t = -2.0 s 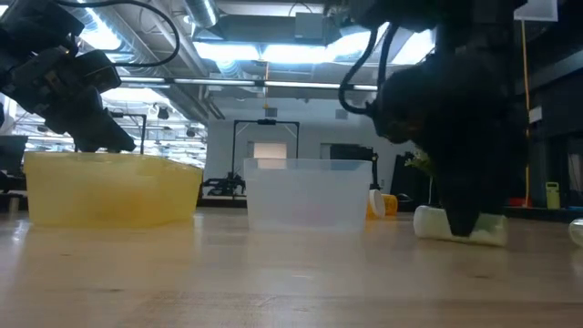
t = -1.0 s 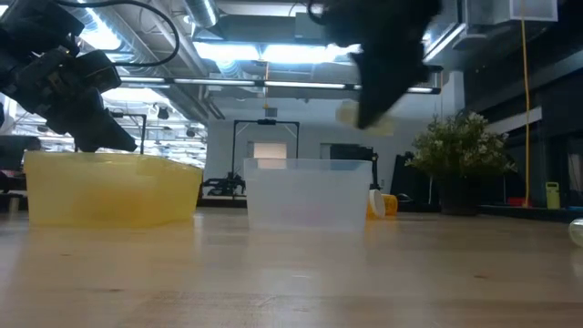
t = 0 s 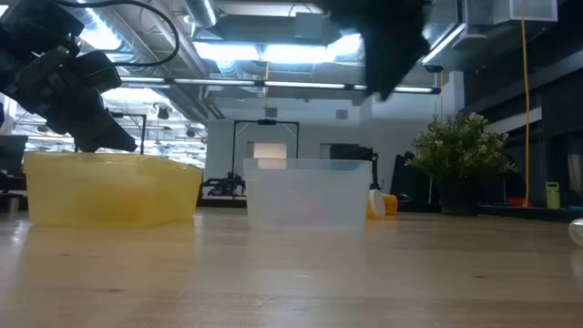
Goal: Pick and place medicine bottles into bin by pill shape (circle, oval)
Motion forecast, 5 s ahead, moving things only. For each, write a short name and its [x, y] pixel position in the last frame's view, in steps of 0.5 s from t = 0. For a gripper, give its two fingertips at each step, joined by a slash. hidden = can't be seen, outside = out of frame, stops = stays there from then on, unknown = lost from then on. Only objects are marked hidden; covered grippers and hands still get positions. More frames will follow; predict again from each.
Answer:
clear bottle with pale pills: [581, 233] [581, 233] [581, 233] [581, 233] [581, 233] [569, 228] [498, 186] [356, 112] hidden hidden hidden
robot's right gripper: [370, 97]/[382, 102] [558, 53]/[568, 62] outside outside [563, 256]/outside outside [455, 176]/[469, 177] [315, 122]/[326, 125] [298, 125]/[317, 132] [347, 66]/[371, 80] [552, 78]/outside

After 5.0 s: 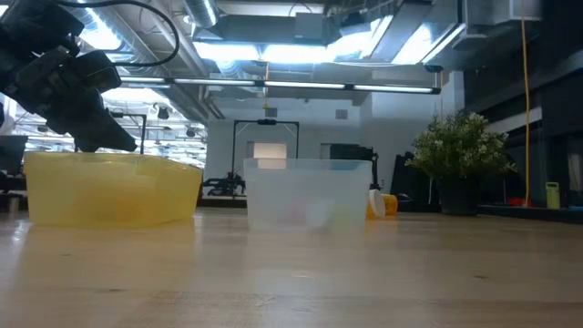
white-capped clear bottle: hidden hidden hidden hidden hidden hidden hidden hidden hidden [331, 93] [309, 98]
robot's right gripper: [552, 78]/outside outside outside outside outside outside outside outside [391, 98]/[409, 103] [326, 89]/[340, 89] [294, 113]/[306, 113]

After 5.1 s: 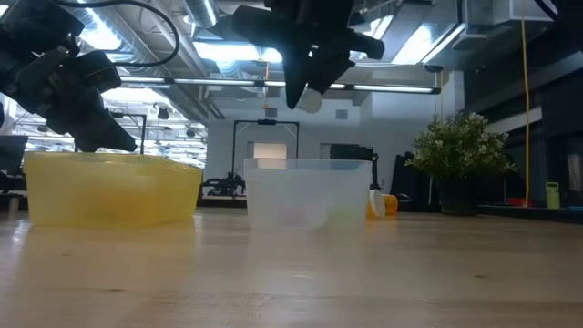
white-capped clear bottle: [305, 99] [296, 74] [294, 70] hidden hidden hidden hidden hidden hidden hidden hidden
robot's right gripper: [293, 109]/[305, 109] [278, 72]/[291, 74] [281, 76]/[298, 78] [309, 85]/[323, 83] [330, 109]/[339, 104] [341, 134]/[345, 132] [317, 133]/[322, 132] [297, 129]/[303, 127] [277, 121]/[284, 119] [306, 139]/[305, 141] [305, 180]/[301, 177]

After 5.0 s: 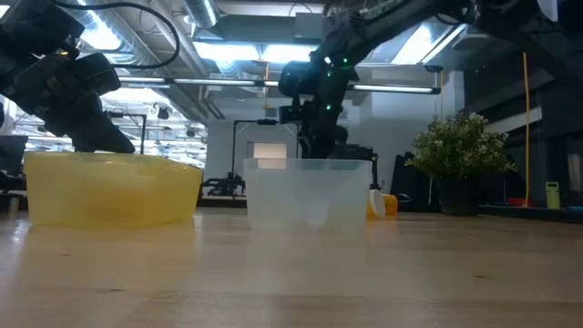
orange pill bottle: hidden hidden hidden hidden [238, 139] [162, 103] [136, 103] [93, 189] [87, 202] stops
robot's right gripper: [307, 178]/[302, 176] [307, 203]/[302, 198] [314, 207]/[309, 203] [305, 194]/[304, 190] [246, 148]/[243, 146] [152, 106]/[151, 102] [126, 99]/[128, 93] [148, 104]/[155, 94] [312, 114]/[311, 103] [397, 125]/[394, 117] [383, 170]/[381, 166]

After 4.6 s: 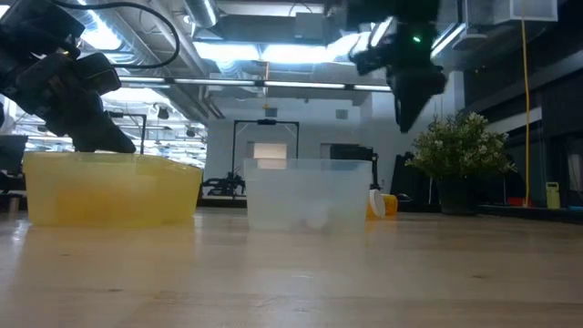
orange pill bottle: [384, 205] [384, 205] [384, 205] [384, 205] [384, 205] [382, 205] [350, 173] [264, 91] [198, 47] [187, 48] [160, 56]
robot's left gripper: [133, 150]/[132, 147] [134, 149]/[133, 146] [134, 149]/[133, 146] [136, 149]/[135, 146] [136, 149]/[135, 146] [136, 149]/[135, 146] [136, 149]/[135, 146] [137, 149]/[136, 146] [144, 131]/[142, 129] [134, 92]/[130, 89] [140, 98]/[137, 95]
robot's right gripper: [402, 133]/[399, 125] [379, 169]/[378, 165] [373, 165]/[375, 161] [379, 193]/[376, 189] [380, 220]/[376, 214] [379, 218]/[378, 213] [356, 192]/[358, 189] [253, 82]/[256, 89] [183, 62]/[189, 73] [173, 48]/[180, 62] [158, 30]/[166, 46]

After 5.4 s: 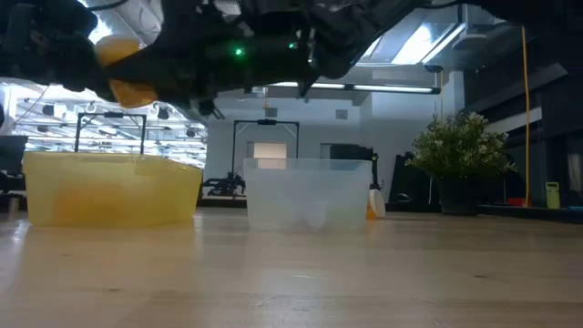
orange pill bottle: [125, 72] [118, 74] [103, 97] [98, 135] [95, 175] [93, 200] stops
robot's right gripper: [111, 70]/[123, 83] [100, 76]/[113, 89] [98, 73]/[115, 91] [97, 70]/[115, 90] [148, 107]/[163, 122] [289, 76]/[296, 81] [394, 85]/[401, 80] [424, 99]/[431, 95] [397, 143]/[406, 148] [373, 126]/[381, 132] [367, 128]/[384, 139]

